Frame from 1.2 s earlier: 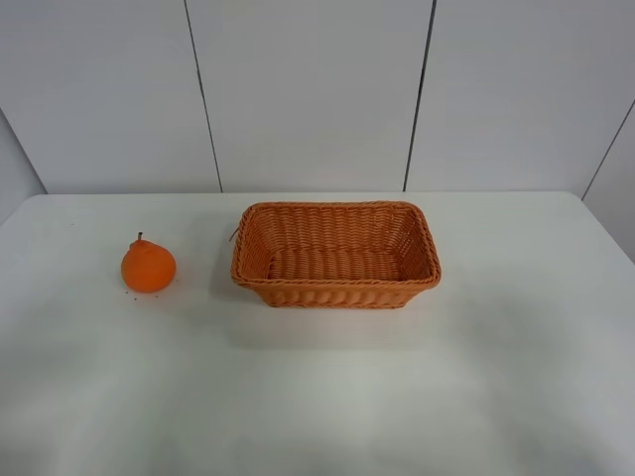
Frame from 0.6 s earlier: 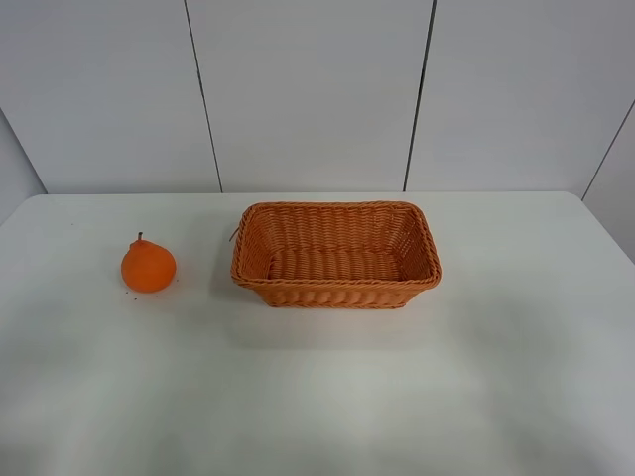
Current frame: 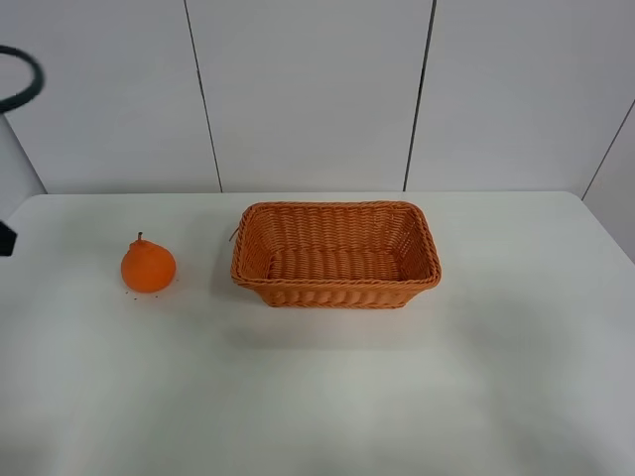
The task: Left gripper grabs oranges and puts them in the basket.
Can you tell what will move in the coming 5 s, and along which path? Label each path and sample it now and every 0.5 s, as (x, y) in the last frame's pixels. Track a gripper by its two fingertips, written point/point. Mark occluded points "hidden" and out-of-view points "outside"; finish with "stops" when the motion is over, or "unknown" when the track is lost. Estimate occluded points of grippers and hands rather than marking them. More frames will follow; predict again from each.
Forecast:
orange with stem: (148, 266) (148, 266) (148, 266) (148, 266) (142, 242) (156, 172) (264, 185) (319, 247) (313, 256) stops
black left gripper: outside (65, 204)/(122, 200) (107, 237)/(156, 234) (121, 249)/(152, 252) (127, 235)/(145, 242) (142, 165)/(160, 173) (251, 178)/(267, 186) (310, 238)/(323, 248) (287, 250)/(332, 268) (251, 179)/(303, 191) (170, 172)/(220, 177)

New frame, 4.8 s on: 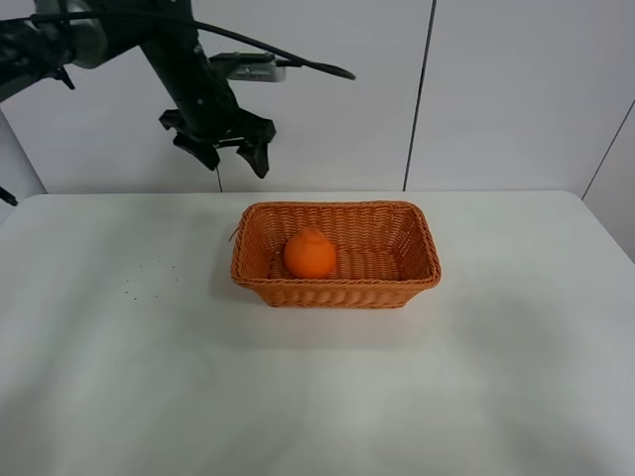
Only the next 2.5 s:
black left gripper: (212, 170)/(262, 178) (106, 176)/(157, 175) (72, 168)/(130, 165) (1, 205)/(72, 204) outside outside

